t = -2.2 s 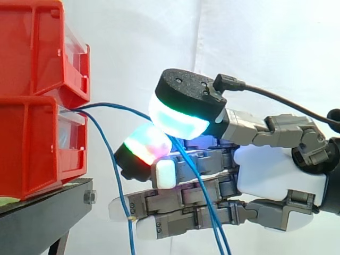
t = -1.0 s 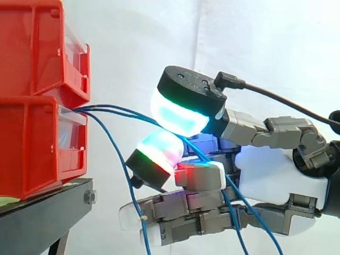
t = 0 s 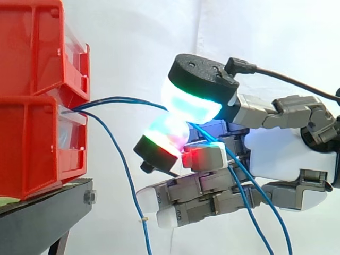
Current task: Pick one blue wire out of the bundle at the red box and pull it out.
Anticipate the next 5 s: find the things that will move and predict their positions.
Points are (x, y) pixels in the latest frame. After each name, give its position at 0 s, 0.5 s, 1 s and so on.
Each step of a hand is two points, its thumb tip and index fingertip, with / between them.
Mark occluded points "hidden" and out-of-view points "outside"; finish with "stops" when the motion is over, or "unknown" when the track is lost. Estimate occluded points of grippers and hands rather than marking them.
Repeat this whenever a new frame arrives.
blue wire: (199, 131) (179, 142) (170, 148) (170, 149) (171, 149) (173, 149) (180, 145) (178, 145) (178, 145) (181, 145) (183, 145)
blue wire: (208, 136) (187, 148) (171, 150) (172, 152) (172, 152) (173, 152) (180, 149) (178, 148) (178, 148) (182, 148) (185, 148)
five-fingered robot hand: (176, 110)/(175, 123) (176, 132)/(177, 150) (183, 175)/(177, 178) (181, 151)/(177, 176) (186, 182)/(179, 183) (182, 156)/(182, 179) (181, 129)/(180, 161) (178, 139)/(182, 164) (183, 123)/(181, 161) (180, 126)/(179, 155) (178, 129)/(177, 150)

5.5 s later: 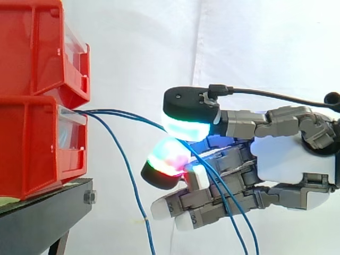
blue wire: (186, 146) (190, 144) (194, 142) (195, 142) (199, 136) (200, 125) (199, 121) (195, 121) (189, 118) (182, 106) (187, 114)
blue wire: (189, 148) (194, 147) (198, 145) (197, 144) (206, 140) (207, 129) (205, 125) (199, 124) (193, 121) (185, 109) (190, 114)
five-fingered robot hand: (175, 131)/(175, 145) (174, 126)/(175, 139) (173, 120)/(174, 134) (174, 122)/(175, 135) (173, 115)/(175, 127) (174, 102)/(175, 114) (176, 99)/(176, 110) (177, 99)/(176, 111) (177, 101)/(175, 110) stops

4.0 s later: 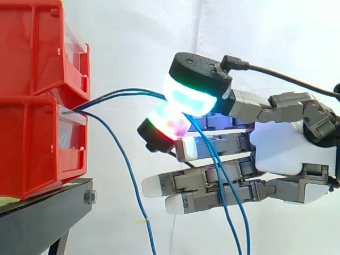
blue wire: (189, 118) (182, 106) (187, 114) (188, 130) (189, 133) (190, 134) (190, 135) (185, 136) (184, 137) (180, 137) (179, 137)
blue wire: (193, 121) (185, 109) (190, 114) (190, 131) (191, 135) (192, 137) (190, 139) (187, 141) (186, 143) (182, 147) (183, 151)
five-fingered robot hand: (177, 101)/(175, 110) (178, 101)/(174, 108) (177, 101)/(174, 109) (179, 119)/(178, 126) (180, 123)/(179, 130) (181, 120)/(181, 132) (182, 118)/(182, 134) (182, 120)/(178, 136) (182, 127)/(176, 137) (180, 136)/(172, 140) (179, 140)/(168, 141)

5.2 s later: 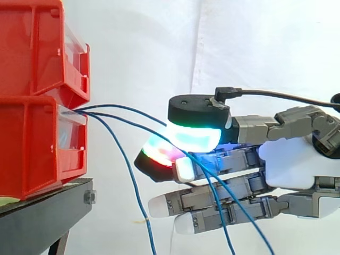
blue wire: (179, 137) (181, 137) (183, 136) (186, 138) (190, 140) (189, 135) (193, 105) (195, 107) (195, 112) stops
blue wire: (185, 152) (175, 141) (178, 142) (184, 141) (190, 141) (192, 139) (152, 154) (152, 157) (148, 160) stops
five-fingered robot hand: (180, 141)/(167, 141) (183, 113)/(171, 135) (183, 115)/(173, 135) (182, 122)/(176, 135) (183, 128)/(179, 136) (184, 126)/(180, 133) (192, 99)/(185, 105) (193, 100)/(187, 106) (193, 106)/(187, 112) stops

